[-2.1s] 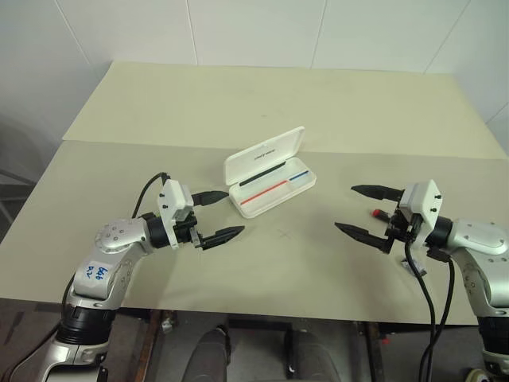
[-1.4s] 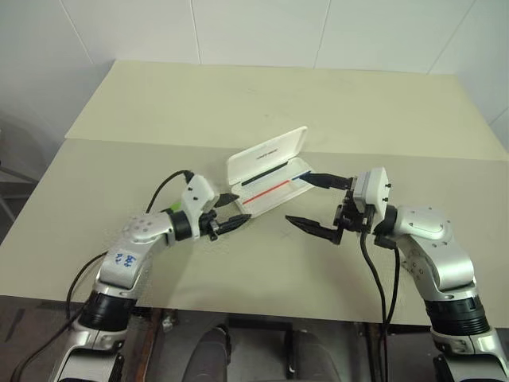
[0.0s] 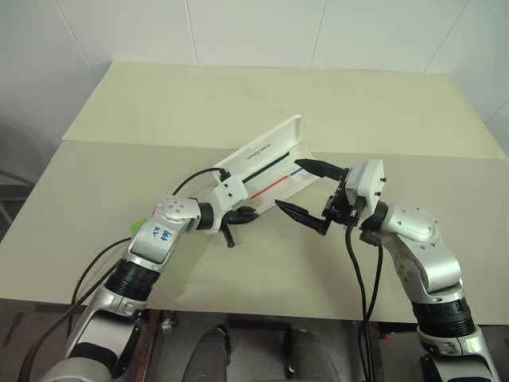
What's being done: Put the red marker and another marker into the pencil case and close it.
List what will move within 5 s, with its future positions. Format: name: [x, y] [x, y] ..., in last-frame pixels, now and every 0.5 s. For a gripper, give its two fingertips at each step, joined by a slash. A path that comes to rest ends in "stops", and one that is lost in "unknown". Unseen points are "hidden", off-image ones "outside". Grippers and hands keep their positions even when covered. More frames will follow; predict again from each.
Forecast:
white pencil case: [266, 169] [275, 191] [282, 210] [288, 216] [291, 224] stops
left gripper: [256, 210]/[259, 215] [254, 227]/[256, 234] [253, 242]/[254, 248] [255, 245]/[255, 255] [259, 248]/[257, 268] [262, 248]/[261, 270] [266, 240]/[264, 279] [247, 234]/[244, 279] [266, 219]/[264, 265] [281, 205]/[280, 253] [272, 205]/[272, 253]
right gripper: [294, 162]/[274, 201] [318, 180]/[303, 220] [342, 197]/[329, 238] [335, 193]/[321, 234] [329, 194]/[315, 234] [324, 191]/[309, 232] [324, 189]/[310, 230] [342, 179]/[325, 219] [374, 194]/[359, 225] [400, 208]/[387, 230] [399, 216]/[393, 227]

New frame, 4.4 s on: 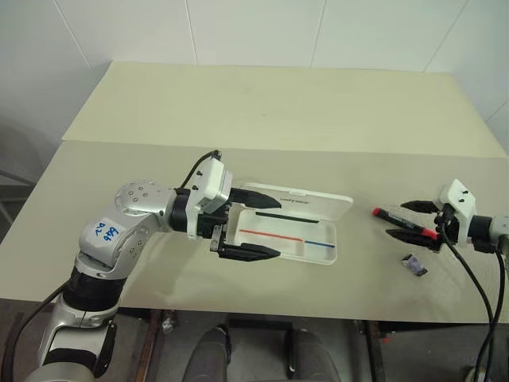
red and black marker: [405, 224] [405, 224] [402, 220] [371, 259] [296, 251] [272, 230] [278, 227] [280, 225] stops
left gripper: [282, 206]/[281, 254] [277, 203]/[277, 251] [253, 214]/[251, 260] [232, 213]/[232, 256] [227, 213]/[227, 255] [231, 210]/[232, 253] [232, 210]/[234, 253] [234, 210]/[235, 253] [234, 211]/[235, 254] [205, 215]/[212, 255] [135, 208]/[160, 237]
right gripper: [400, 205]/[386, 231] [400, 216]/[394, 228] [397, 212]/[391, 220] [363, 249]/[360, 262] [290, 241]/[286, 255] [266, 224]/[265, 236] [269, 221]/[268, 235] [264, 214]/[263, 238] [278, 224]/[273, 251] [349, 184]/[333, 226] [326, 189]/[314, 232]

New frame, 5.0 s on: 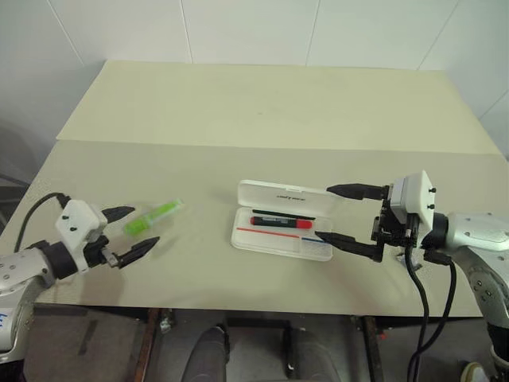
white pencil case: [286, 220] [286, 220] [284, 220] [283, 216] [280, 217] [274, 218] [274, 218] [276, 216] stops
red and black marker: [281, 223] [281, 223] [278, 222] [278, 219] [275, 220] stops
green highlighter: [155, 217] [155, 217] [153, 218] [159, 219] [171, 222] [188, 233] [224, 232] [242, 233] [253, 234] [256, 236] [259, 238]
small eraser in purple sleeve: [409, 261] [409, 261] [407, 260] [404, 255] [401, 254] hidden hidden hidden hidden hidden hidden
left gripper: [135, 208]/[160, 237] [123, 209]/[146, 235] [144, 213]/[163, 236] [154, 217]/[165, 231] [162, 222]/[172, 232] [179, 230]/[185, 245] [220, 224]/[221, 240] [236, 225]/[235, 241] [247, 226]/[246, 241] [252, 221]/[249, 244] [257, 216]/[252, 247]
right gripper: [326, 189]/[314, 232] [320, 189]/[308, 232] [320, 186]/[306, 229] [321, 185]/[306, 228] [321, 184]/[306, 227] [325, 194]/[311, 236] [342, 201]/[324, 241] [347, 201]/[325, 240] [346, 198]/[323, 237] [344, 199]/[320, 237] [342, 199]/[318, 237]

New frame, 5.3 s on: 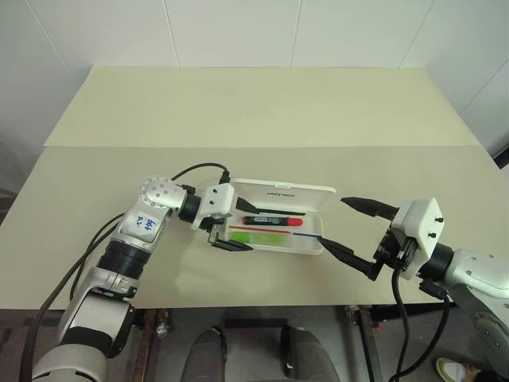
small eraser in purple sleeve: hidden hidden [392, 247] [392, 247] [392, 246] [359, 225] [317, 231] [304, 239] [301, 241] stops
left gripper: [260, 213]/[254, 249] [261, 212]/[255, 253] [262, 210]/[257, 256] [262, 208]/[258, 254] [260, 205]/[256, 251] [247, 209]/[243, 254] [239, 212]/[236, 255] [237, 213]/[235, 257] [236, 213]/[235, 258] [226, 205]/[227, 249] [216, 212]/[217, 231]
right gripper: [340, 200]/[317, 237] [379, 222]/[354, 251] [416, 238]/[389, 258] [404, 233]/[380, 251] [394, 238]/[379, 249] [358, 219]/[349, 227] [312, 225]/[309, 236] [300, 232]/[297, 243] [299, 219]/[296, 251] [332, 215]/[324, 254] [345, 208]/[333, 249]

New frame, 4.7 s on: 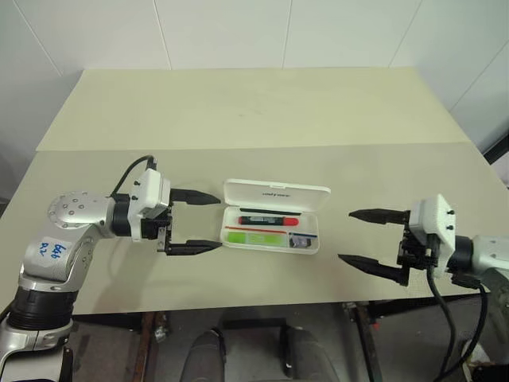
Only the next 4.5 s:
white pencil case: [274, 216] [274, 216] [274, 216] [274, 222] [274, 228] stops
left gripper: [221, 201]/[223, 244] [213, 220]/[213, 223] [193, 156]/[194, 159] [216, 173]/[217, 177] [239, 191]/[239, 194] [247, 218]/[247, 221] [261, 227]/[259, 230] [249, 230]/[247, 233] [243, 212]/[243, 227] [216, 193]/[221, 232]
right gripper: [348, 214]/[337, 255] [342, 204]/[331, 246] [335, 203]/[324, 245] [334, 200]/[321, 242] [333, 197]/[317, 238] [335, 194]/[317, 234] [331, 195]/[312, 233] [332, 193]/[312, 232] [332, 192]/[313, 230] [338, 186]/[321, 224]

